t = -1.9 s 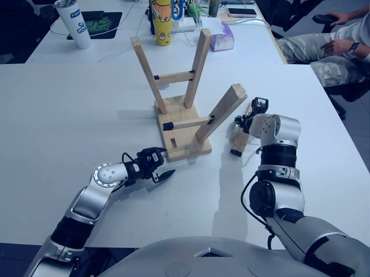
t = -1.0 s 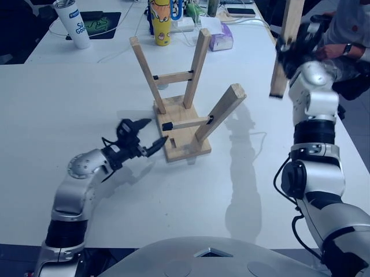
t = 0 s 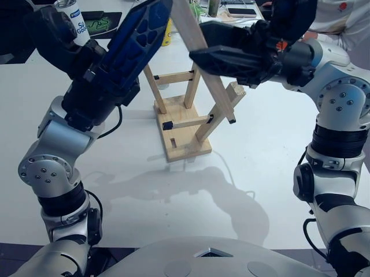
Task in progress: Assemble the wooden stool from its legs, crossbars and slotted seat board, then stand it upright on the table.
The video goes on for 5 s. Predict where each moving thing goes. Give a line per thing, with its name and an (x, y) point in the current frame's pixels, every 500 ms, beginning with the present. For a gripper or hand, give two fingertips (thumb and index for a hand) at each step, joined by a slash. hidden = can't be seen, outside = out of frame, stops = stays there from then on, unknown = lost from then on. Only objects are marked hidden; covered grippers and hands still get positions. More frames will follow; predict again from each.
wooden stool leg: (197, 43) (185, 54) (184, 59) (135, 52) (121, 84) (139, 98) (153, 106) (158, 117) (158, 123) (151, 123) (146, 123)
left gripper: (157, 0)/(172, 0) (161, 0)/(178, 0) (161, 0)/(177, 0) (89, 0)/(104, 0) (97, 45)/(111, 48) (123, 63)/(138, 68) (141, 76)/(155, 82) (145, 100)/(155, 107) (144, 115)/(152, 123) (139, 111)/(145, 123) (135, 109)/(140, 123)
right gripper: (189, 55)/(198, 24) (183, 73)/(190, 43) (184, 78)/(186, 45) (223, 27)/(226, 9) (231, 58)/(234, 42) (225, 80)/(229, 65) (221, 88)/(224, 73) (221, 87)/(225, 73) (222, 88)/(227, 74) (223, 90)/(228, 77) (224, 93)/(230, 80)
hand on the left: (267, 8)/(261, 5) outside outside outside (280, 17)/(270, 6) stops
hand on the right: (306, 33)/(302, 39) (297, 33)/(291, 40) (291, 33)/(285, 40) outside (283, 36)/(278, 42) stops

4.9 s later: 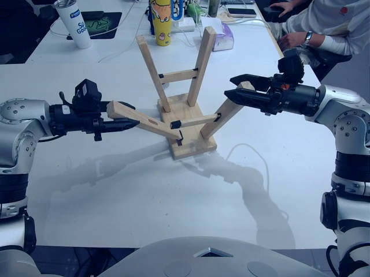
wooden stool leg: (146, 123) (145, 125) (148, 125) (148, 124) (147, 123) (149, 121) (145, 117) (149, 113) (153, 110) stops
left gripper: (135, 108)/(140, 122) (135, 112)/(139, 126) (139, 111)/(142, 125) (140, 111)/(143, 125) (140, 110)/(144, 125) (142, 109)/(146, 123) (139, 104)/(141, 118) (145, 100)/(145, 114) (150, 96)/(149, 110) (152, 96)/(151, 110) (153, 96)/(153, 110)
right gripper: (224, 92)/(230, 80) (223, 96)/(230, 83) (221, 99)/(230, 87) (220, 103)/(230, 92) (219, 107)/(232, 97) (217, 109)/(231, 98) (203, 107)/(221, 97) (205, 105)/(223, 96) (207, 102)/(225, 95) (214, 96)/(231, 91) (221, 90)/(238, 87)

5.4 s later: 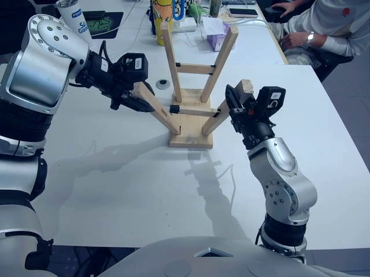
wooden stool frame: (195, 99) (197, 99) (199, 97) (200, 95) (199, 95) (192, 97) (177, 102) (165, 107) stops
wooden stool leg: (157, 110) (162, 107) (167, 105) (172, 103) (172, 104) (166, 107) (153, 118) (147, 130) (147, 130) (147, 130) (149, 127)
left gripper: (155, 96)/(154, 110) (162, 93)/(161, 108) (167, 90)/(166, 105) (173, 88)/(172, 102) (178, 84)/(178, 103) (195, 58)/(199, 90) (198, 23)/(207, 55) (172, 0)/(180, 0) (61, 0)/(81, 0) (91, 72)/(103, 71) (142, 140)/(148, 139)
right gripper: (227, 85)/(243, 84) (228, 85)/(245, 84) (229, 84)/(245, 83) (228, 83)/(245, 81) (228, 82)/(244, 81) (222, 83)/(239, 81) (206, 87)/(226, 83) (195, 95)/(216, 87) (238, 0)/(254, 0) (234, 67)/(245, 62) (208, 124)/(217, 119)

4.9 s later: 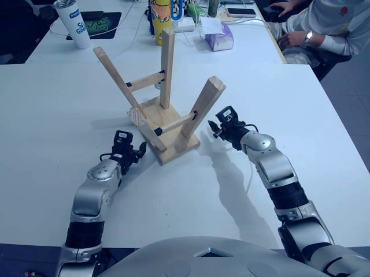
wooden stool frame: (165, 107) (177, 99) (177, 96) (177, 97) (176, 97) (176, 98) (174, 95) stops
wooden stool leg: (147, 130) (154, 114) (147, 106) (144, 104) (144, 104) (144, 106) (141, 101) (141, 102) (143, 104) stops
left gripper: (138, 143)/(146, 141) (156, 129)/(158, 130) (151, 118)/(154, 119) (111, 57)/(115, 57) (107, 12)/(112, 12) (143, 41)/(146, 41) (111, 0)/(116, 0) (77, 8)/(82, 8) (129, 45)/(132, 45) (118, 74)/(122, 75) (108, 104)/(111, 104)
right gripper: (208, 121)/(219, 116) (206, 136)/(209, 133) (200, 136)/(203, 133) (240, 60)/(243, 59) (247, 15)/(252, 14) (214, 53)/(217, 50) (217, 28)/(221, 27) (222, 12)/(228, 11) (203, 61)/(206, 58) (226, 75)/(229, 73) (248, 89)/(251, 88)

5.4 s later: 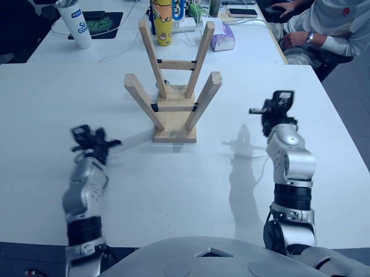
wooden stool frame: (175, 93) (175, 93) (179, 94) (179, 94) (180, 95) (181, 95) (181, 94) (166, 101) (164, 105) (147, 111) (144, 113)
wooden stool leg: (145, 103) (145, 103) (151, 106) (151, 106) (155, 107) (156, 106) (152, 103) (126, 100) (116, 95) (100, 119) (99, 125)
left gripper: (99, 128)/(103, 128) (101, 110)/(104, 110) (146, 112)/(150, 113) (110, 60)/(114, 60) (134, 51)/(137, 51) (124, 38)/(127, 38) (93, 23)/(97, 23) (73, 14)/(77, 14) (28, 7)/(33, 7) (24, 22)/(28, 22) (74, 125)/(77, 126)
right gripper: (266, 100)/(269, 99) (269, 105)/(272, 104) (209, 108)/(212, 106) (271, 10)/(276, 8) (236, 39)/(240, 37) (243, 36)/(247, 34) (263, 27)/(267, 25) (185, 104)/(186, 100) (232, 46)/(235, 44) (205, 96)/(206, 94) (206, 131)/(208, 129)

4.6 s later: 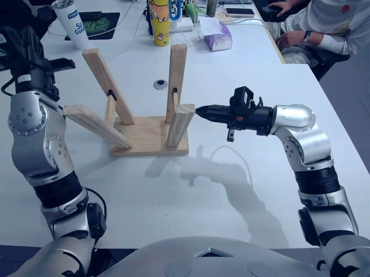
wooden stool frame: (143, 113) (145, 113) (151, 111) (166, 104) (179, 97) (177, 99) (179, 98) (178, 98) (179, 88) (179, 72) (180, 63)
wooden stool leg: (97, 126) (99, 125) (107, 123) (128, 102) (149, 76) (146, 79) (146, 79) (145, 79) (146, 83) (148, 90) (149, 94)
left gripper: (25, 26)/(29, 26) (86, 150)/(89, 151) (111, 146)/(114, 147) (125, 128)/(128, 129) (130, 109)/(132, 110) (123, 119)/(126, 120) (140, 122)/(143, 123) (141, 126)/(144, 127) (135, 106)/(138, 108) (124, 70)/(128, 71) (118, 48)/(122, 50)
right gripper: (195, 112)/(196, 110) (209, 136)/(211, 133) (200, 140)/(203, 138) (209, 123)/(212, 121) (225, 100)/(228, 98) (223, 110)/(226, 108) (216, 123)/(219, 121) (214, 125)/(217, 123) (220, 106)/(223, 104) (231, 73)/(234, 71) (237, 53)/(240, 51)
hand on the right: (281, 35)/(276, 41) (286, 38)/(280, 44) (287, 38)/(282, 45) (289, 39)/(284, 46) (291, 39)/(285, 47) (289, 38)/(283, 45) (282, 35)/(277, 42) stops

